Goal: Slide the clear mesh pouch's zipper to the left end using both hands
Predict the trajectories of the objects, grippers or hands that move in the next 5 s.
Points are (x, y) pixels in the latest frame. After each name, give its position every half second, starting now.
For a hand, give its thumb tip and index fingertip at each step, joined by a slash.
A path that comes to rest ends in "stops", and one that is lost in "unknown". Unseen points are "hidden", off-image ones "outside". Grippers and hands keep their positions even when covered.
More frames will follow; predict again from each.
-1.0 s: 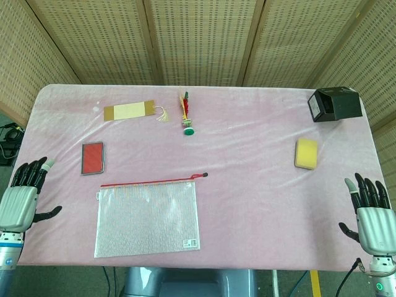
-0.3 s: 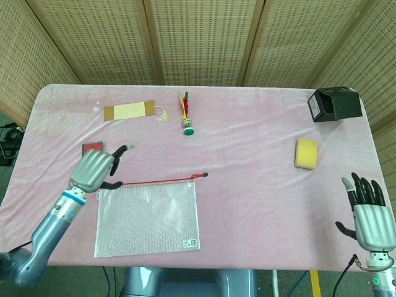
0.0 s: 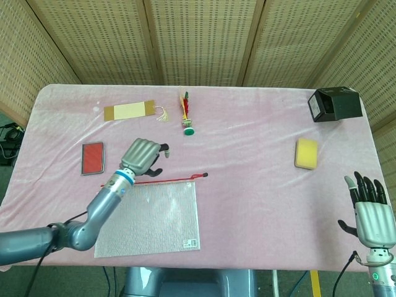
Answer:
clear mesh pouch with red zipper: (147, 218) (147, 218) (147, 218) (147, 218) (147, 217) (147, 217) (149, 215) (151, 212) (160, 208) (167, 205) (173, 203)
left robot hand: (161, 170)/(167, 157) (189, 175)/(193, 165) (197, 178)/(201, 171) (198, 179)/(202, 174) (199, 178)/(202, 175) (199, 176)/(201, 173) (195, 168)/(198, 166) (193, 164)/(195, 162) (202, 165)/(204, 164) (209, 164)/(212, 163) (214, 162)/(216, 160)
right robot hand: (338, 220)/(345, 177) (344, 219)/(352, 175) (346, 218)/(354, 175) (347, 218)/(357, 174) (348, 218)/(357, 174) (347, 218)/(356, 174) (342, 220)/(349, 176) (319, 212)/(322, 169) (270, 202)/(268, 166) (233, 197)/(230, 170) (215, 193)/(215, 173)

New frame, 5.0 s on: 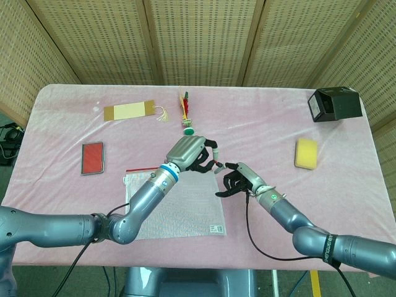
clear mesh pouch with red zipper: (173, 203) (173, 202) (173, 202) (177, 200) (182, 201) (190, 198) (196, 188) (205, 172) (209, 164) stops
left robot hand: (213, 161)/(216, 160) (215, 163)/(217, 161) (212, 162)/(214, 160) (198, 159)/(200, 156) (188, 155)/(190, 153) (180, 155)/(182, 153) (167, 153)/(169, 151) (144, 146)/(145, 144) (129, 142)/(129, 135) (129, 147)/(125, 111) (87, 159)/(77, 112)
right robot hand: (216, 194)/(215, 173) (207, 186)/(213, 173) (209, 181)/(212, 176) (210, 175)/(212, 170) (210, 171)/(214, 165) (214, 165)/(216, 160) (222, 155)/(224, 149) (237, 142)/(241, 136) (247, 140)/(255, 129) (257, 153)/(270, 116) (303, 178)/(308, 134)

